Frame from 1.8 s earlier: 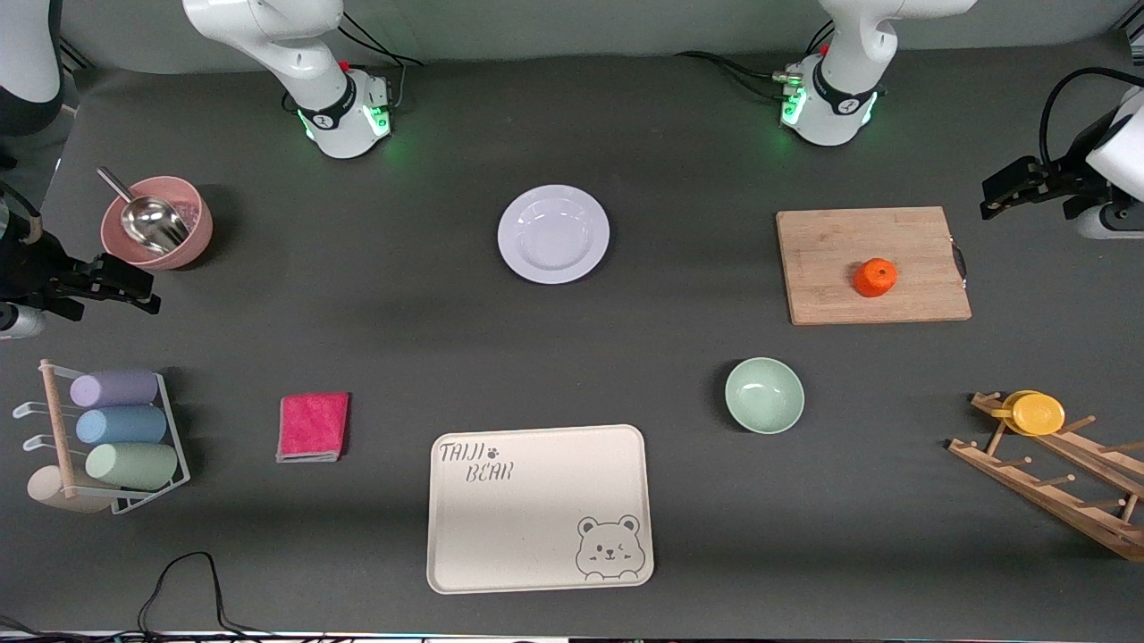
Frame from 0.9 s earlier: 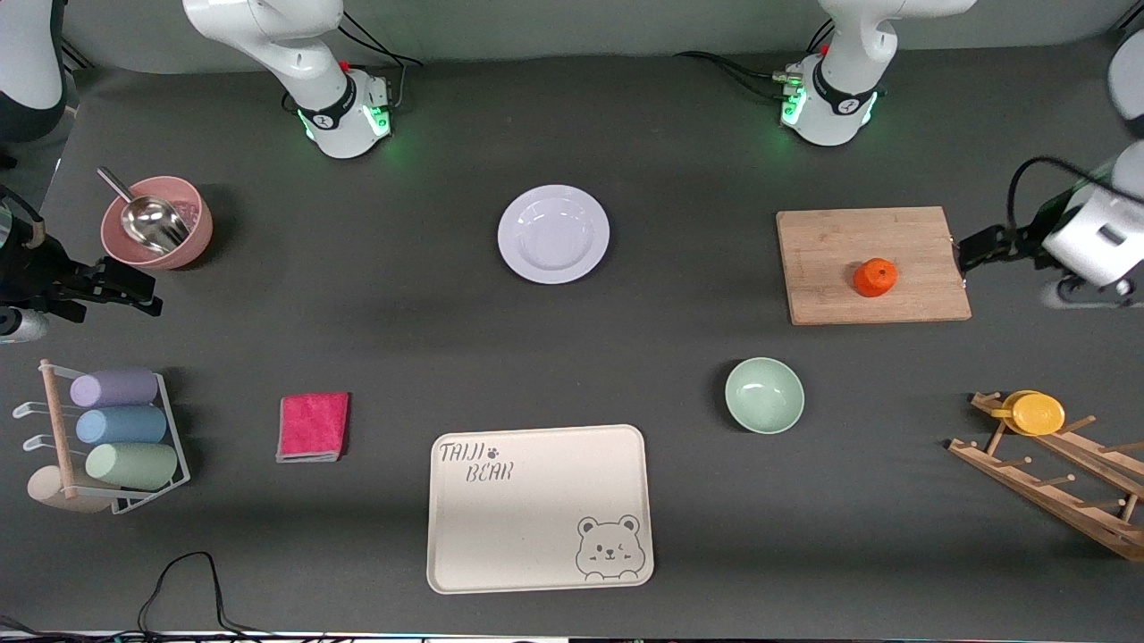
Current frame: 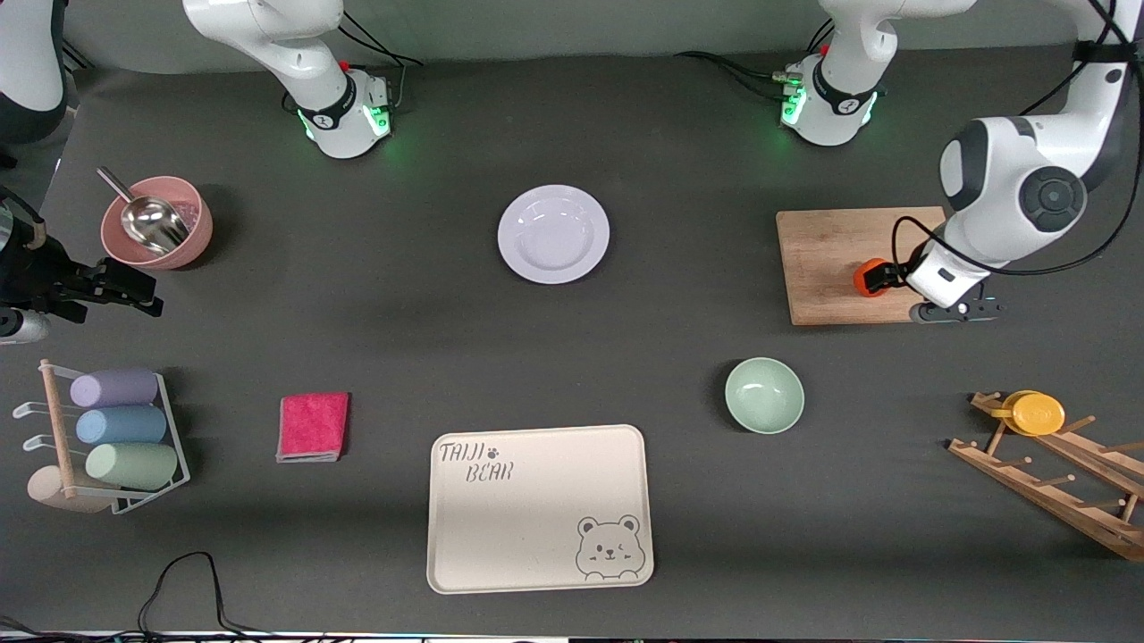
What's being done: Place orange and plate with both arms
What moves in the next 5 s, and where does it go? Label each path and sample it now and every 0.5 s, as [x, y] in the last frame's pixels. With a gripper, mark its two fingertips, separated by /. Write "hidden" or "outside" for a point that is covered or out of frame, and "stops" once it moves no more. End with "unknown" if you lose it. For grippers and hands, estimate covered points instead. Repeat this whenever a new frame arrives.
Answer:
orange: [874, 277] [871, 278] [869, 279] [869, 279] [867, 279] [865, 279] [871, 277] [874, 271] [787, 241] hidden hidden
robot's left gripper: [874, 288]/[926, 284] [850, 284]/[897, 281] [845, 286]/[890, 283] [846, 285]/[892, 282] [845, 284]/[892, 281] [846, 281]/[884, 278] [852, 279]/[886, 277] [857, 278]/[896, 270] [775, 254]/[816, 241] [665, 235]/[704, 218] [582, 255]/[615, 239]

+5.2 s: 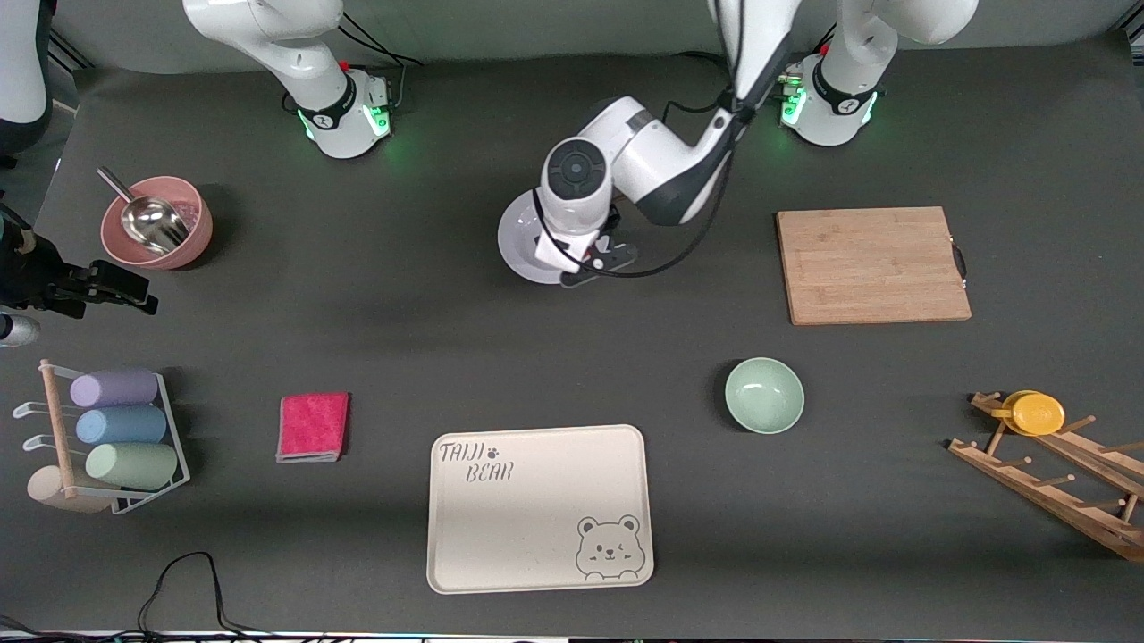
robot's left gripper: [560, 249]/[592, 235] [539, 240]/[569, 228] [531, 242]/[572, 227] [556, 258]/[603, 240] [742, 325]/[799, 298] [965, 331]/[1034, 313] [1052, 249]/[1131, 242] [1021, 234]/[1093, 231] [989, 233]/[1063, 232] [978, 240]/[1049, 238] [982, 243]/[1053, 242]
robot's right gripper: [86, 311]/[152, 308] [87, 311]/[153, 308] [89, 311]/[155, 308] [97, 308]/[163, 303] [199, 278]/[265, 272] [336, 215]/[399, 206] [375, 187]/[436, 175] [408, 224]/[457, 205] [460, 247]/[493, 224] [478, 260]/[502, 240] [484, 255]/[503, 236]

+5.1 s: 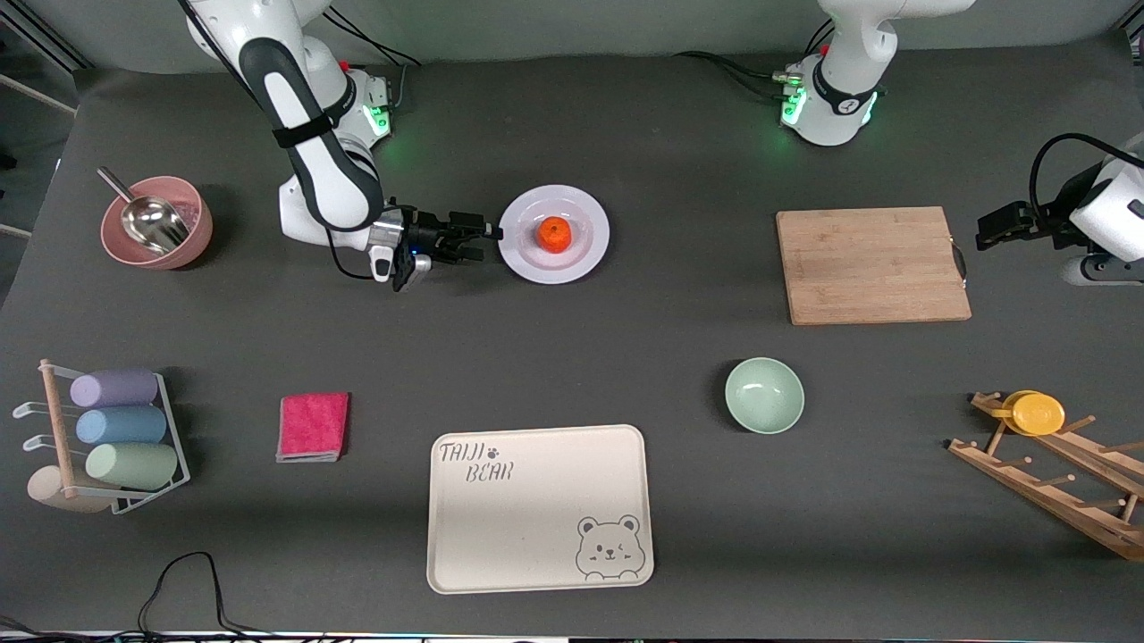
orange: [554, 234] [554, 234] [554, 234] [554, 234] [554, 234] [554, 234] [554, 235] [552, 243] [550, 256] [550, 307] [570, 419]
pale lavender plate: [552, 234] [552, 234] [552, 234] [552, 234] [552, 234] [553, 234] [553, 235] [548, 243] [543, 256] [543, 307] [560, 420]
robot's left gripper: [982, 243]/[1053, 242] [978, 239]/[1049, 239] [976, 237]/[1047, 237] [975, 237]/[1046, 237] [975, 237]/[1045, 237] [975, 237]/[1045, 237] [976, 240]/[1046, 240] [982, 241]/[1053, 240] [994, 245]/[1066, 243] [988, 273]/[1061, 273] [998, 301]/[1072, 298]
robot's right gripper: [485, 254]/[503, 234] [487, 244]/[501, 222] [486, 242]/[498, 224] [496, 236]/[500, 229] [494, 236]/[499, 230] [498, 242]/[503, 235] [508, 242]/[511, 237] [517, 238]/[517, 237] [486, 250]/[486, 249] [482, 307]/[482, 306] [488, 430]/[488, 430]

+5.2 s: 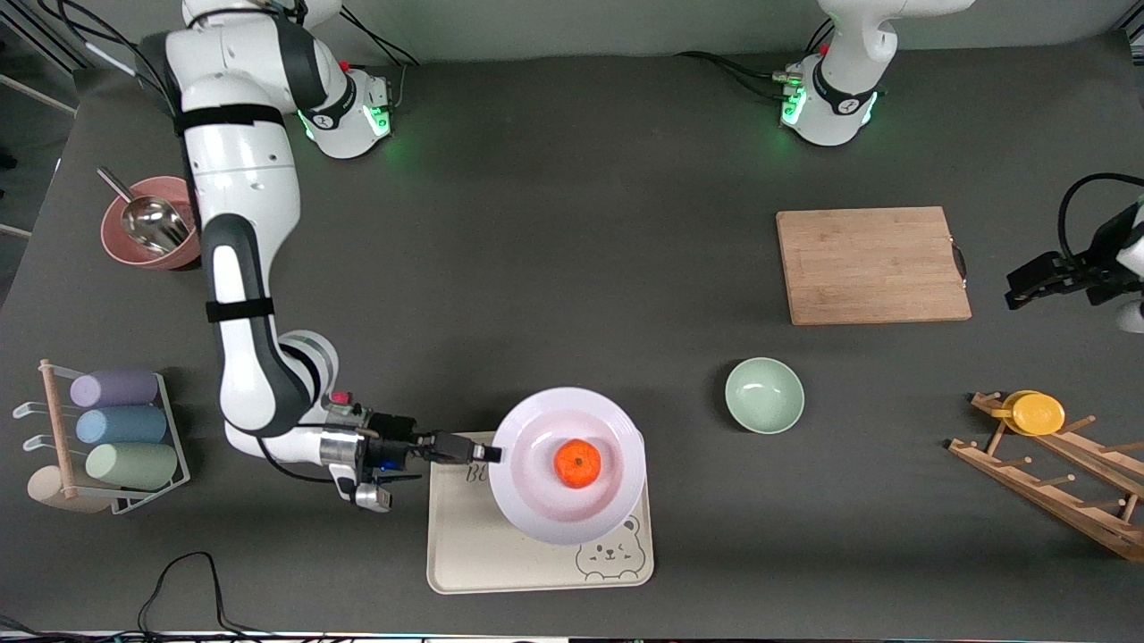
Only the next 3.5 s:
orange: [577, 463] [570, 489] [563, 491] stops
pale lavender plate: [567, 464] [561, 489] stops
robot's left gripper: [1014, 302]/[1089, 298] [1027, 300]/[1105, 296] [1027, 302]/[1105, 297] [1018, 312]/[1092, 301] [1033, 320]/[1111, 312] [1029, 321]/[1108, 313] [1030, 317]/[1108, 309] [1019, 292]/[1096, 285]
robot's right gripper: [502, 456]/[502, 456] [505, 481]/[505, 481] [502, 481]/[502, 481] [486, 484]/[492, 479] [426, 485]/[449, 480] [282, 436]/[332, 416] [152, 343]/[217, 321] [115, 297]/[185, 279]

